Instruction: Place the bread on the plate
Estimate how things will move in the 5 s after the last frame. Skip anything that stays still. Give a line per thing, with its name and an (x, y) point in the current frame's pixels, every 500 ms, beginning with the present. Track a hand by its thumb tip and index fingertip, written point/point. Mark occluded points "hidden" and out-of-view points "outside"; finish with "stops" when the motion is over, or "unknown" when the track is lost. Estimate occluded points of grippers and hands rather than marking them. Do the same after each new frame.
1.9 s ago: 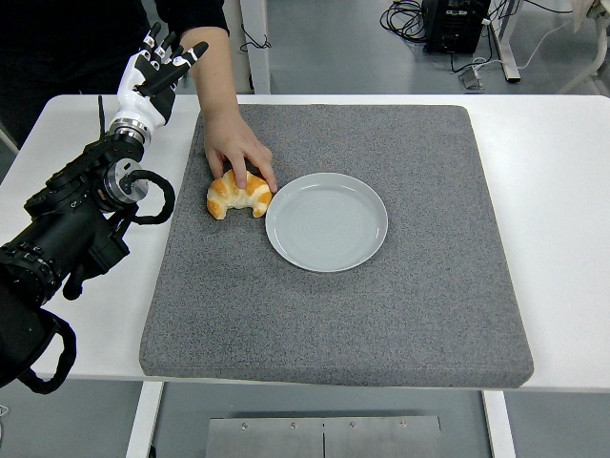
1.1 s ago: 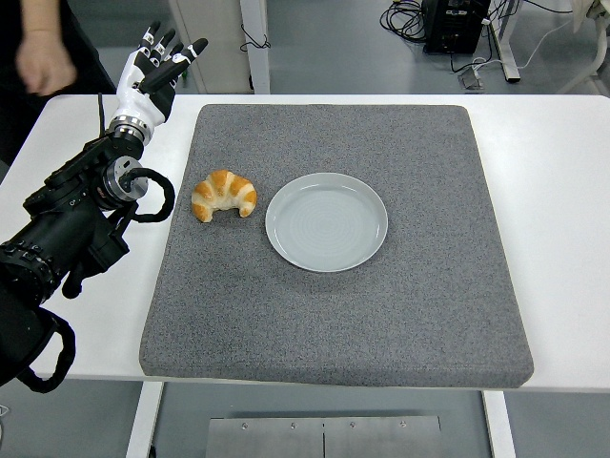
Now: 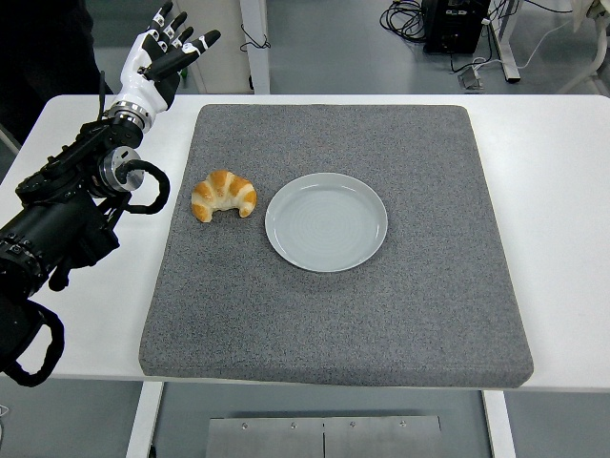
golden croissant: (224, 195) (224, 195) (224, 195) (224, 195) (224, 195) (224, 195) (224, 195) (224, 194) (223, 190) (224, 170) (236, 115)
black and white robot hand: (219, 33)/(171, 3) (235, 73)/(198, 13) (237, 132)/(225, 56) (233, 182)/(242, 97) (222, 207)/(241, 124) (221, 216)/(242, 136) (223, 218)/(243, 140) (228, 213)/(246, 146) (231, 209)/(247, 175) (233, 188)/(248, 155) (246, 136)/(261, 98)

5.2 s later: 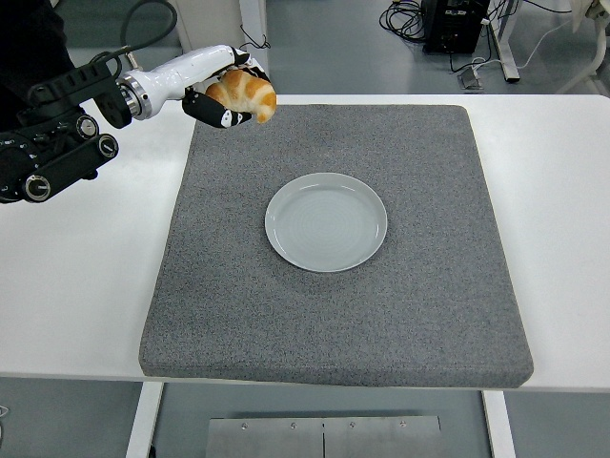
golden croissant: (240, 94) (269, 80) (315, 89) (337, 126) (343, 165) (336, 194) (332, 211) (330, 216) (331, 223) stops
black and white robot hand: (251, 115)/(266, 76) (279, 103)/(301, 65) (324, 113)/(350, 75) (345, 148)/(373, 114) (349, 185)/(378, 155) (342, 213)/(369, 185) (337, 229)/(363, 202) (335, 233)/(360, 206) (337, 241)/(361, 215) (337, 242)/(363, 209) (334, 244)/(373, 179)

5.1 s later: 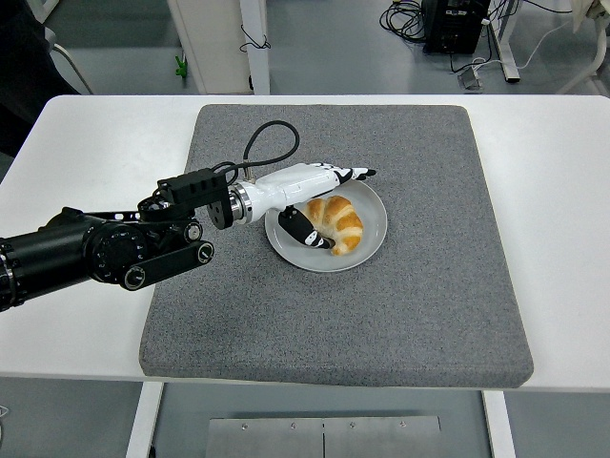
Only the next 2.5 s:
black and white robot hand: (334, 244)/(376, 173) (334, 215)/(369, 132) (319, 152)/(320, 66) (279, 89)/(249, 21) (239, 57)/(195, 15) (204, 38)/(155, 19)

